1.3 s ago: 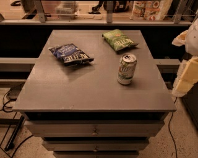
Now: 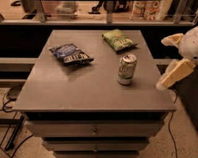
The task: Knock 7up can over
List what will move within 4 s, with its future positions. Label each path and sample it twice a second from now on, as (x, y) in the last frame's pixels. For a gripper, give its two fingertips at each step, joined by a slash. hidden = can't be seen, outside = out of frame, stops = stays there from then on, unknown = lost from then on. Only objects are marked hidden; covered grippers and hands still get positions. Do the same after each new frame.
7up can: (127, 69) (127, 69) (127, 69) (127, 69) (127, 69) (126, 66) (124, 64) (123, 59) (121, 62)
robot gripper: (158, 87)/(162, 42) (150, 88)/(155, 45) (141, 88)/(149, 49) (132, 89)/(142, 52) (123, 89)/(134, 56) (121, 81)/(130, 56) (118, 73)/(127, 56) (121, 69)/(126, 50) (119, 72)/(121, 54)

